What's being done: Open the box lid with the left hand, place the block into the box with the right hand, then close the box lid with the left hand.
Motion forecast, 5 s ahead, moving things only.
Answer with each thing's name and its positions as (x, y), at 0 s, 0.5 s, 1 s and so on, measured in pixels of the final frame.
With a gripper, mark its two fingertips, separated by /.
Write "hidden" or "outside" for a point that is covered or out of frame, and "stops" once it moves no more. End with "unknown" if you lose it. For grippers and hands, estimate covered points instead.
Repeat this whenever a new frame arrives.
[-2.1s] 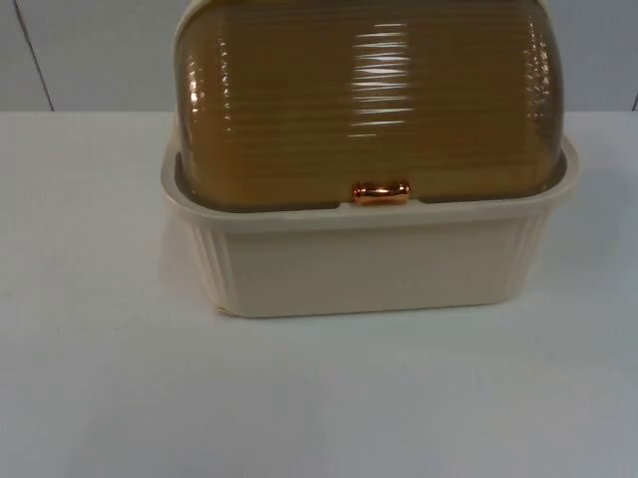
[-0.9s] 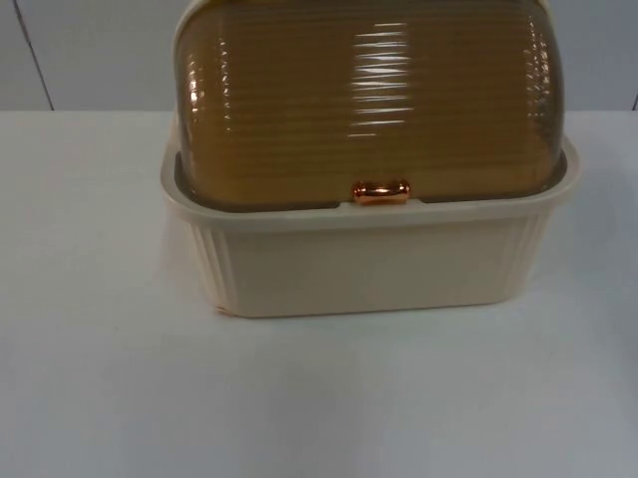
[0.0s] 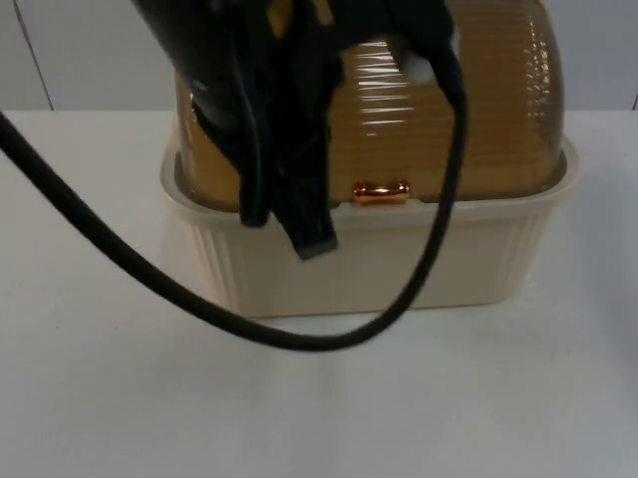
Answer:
amber translucent ribbed box lid: (369, 100) (369, 100) (369, 100) (369, 96) (369, 91) (368, 79) (368, 63) (368, 41) (367, 31) (367, 28) (366, 25)
robot's left gripper: (296, 191)/(296, 191) (404, 221)/(404, 221) (419, 245)/(419, 245) (402, 224)/(402, 224) (398, 220)/(398, 220) (378, 173)/(378, 173) (372, 153)/(372, 153) (362, 102)/(362, 102) (333, 58)/(333, 58) outside outside

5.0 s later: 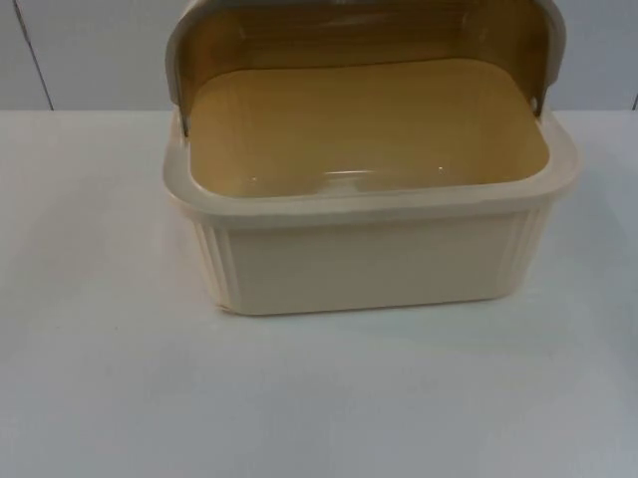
red block: hidden hidden hidden hidden hidden hidden hidden hidden hidden (570, 80) (465, 101)
robot's right gripper: outside outside outside outside outside outside outside outside outside (576, 63)/(634, 49) (470, 88)/(517, 74)

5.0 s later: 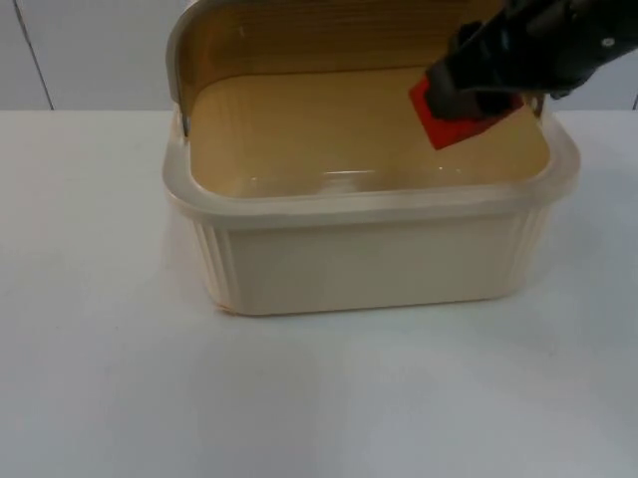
robot's right gripper: (470, 88)/(517, 74) (438, 124)/(484, 110) (457, 24)/(529, 4) (632, 33)/outside outside outside outside outside outside outside outside

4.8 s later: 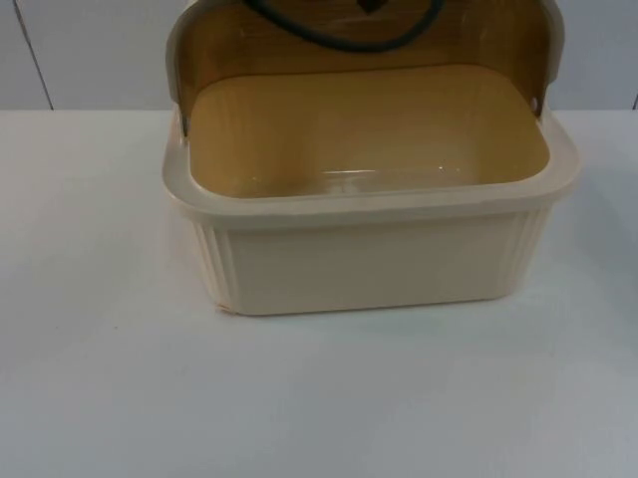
amber translucent ribbed box lid: (366, 25) (366, 25) (369, 34) (369, 69) (370, 92) (370, 97) stops
robot's left gripper: outside outside (395, 46)/(395, 46) (400, 95)/(400, 95) (423, 180)/(423, 180) (404, 90)/(404, 90) outside outside outside outside outside

